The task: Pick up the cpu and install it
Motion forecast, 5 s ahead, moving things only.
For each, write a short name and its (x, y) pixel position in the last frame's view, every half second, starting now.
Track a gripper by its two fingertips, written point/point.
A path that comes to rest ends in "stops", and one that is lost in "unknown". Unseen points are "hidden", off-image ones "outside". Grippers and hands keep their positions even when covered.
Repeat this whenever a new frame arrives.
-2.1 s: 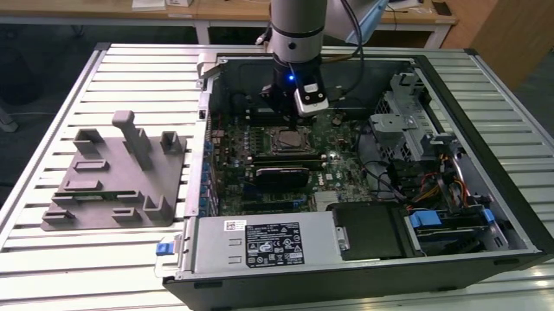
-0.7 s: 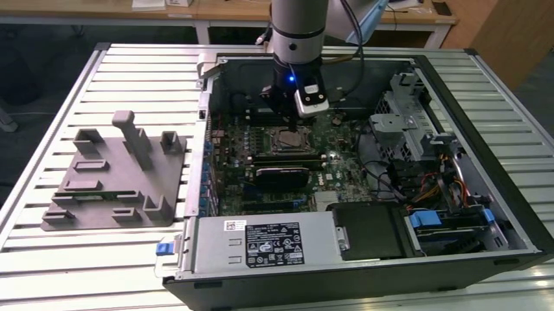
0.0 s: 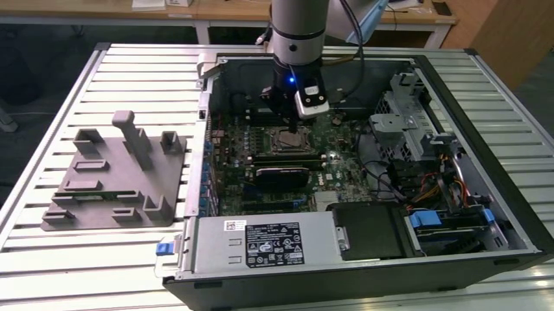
gripper: (293, 133)/(293, 133) (293, 135)/(293, 135) (294, 137)/(293, 137) (294, 140)/(294, 140) (294, 142)/(294, 142) (295, 145)/(295, 145) (295, 147)/(295, 147) (294, 149)/(294, 149) (293, 149)/(293, 149) (291, 150)/(291, 150) (287, 152)/(287, 152)

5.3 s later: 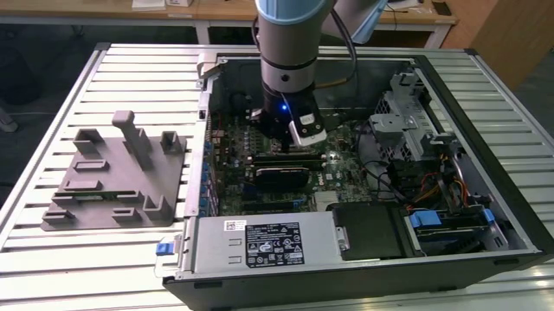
gripper: (285, 152)/(285, 152) (283, 152)/(282, 152) (278, 153)/(278, 152) (277, 154)/(276, 154) stops

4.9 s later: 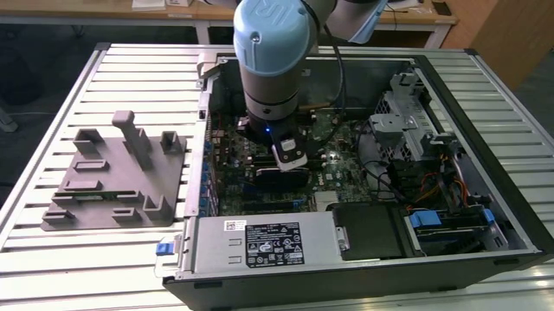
gripper: (273, 152)/(272, 152) (272, 152)/(272, 152) (272, 151)/(271, 151) (271, 152)/(271, 151) (272, 148)/(271, 148) (272, 142)/(272, 142) (273, 136)/(272, 136) (274, 134)/(274, 134) (278, 135)/(278, 135) (279, 137)/(279, 137) (280, 141)/(280, 141)

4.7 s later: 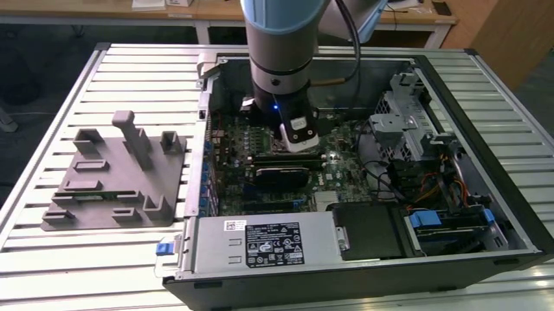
gripper: (279, 139)/(279, 139) (281, 143)/(280, 143) (284, 144)/(284, 144) (285, 146)/(285, 146) (284, 148)/(284, 148) (281, 149)/(281, 149) (278, 152)/(278, 152) (276, 154)/(276, 154) stops

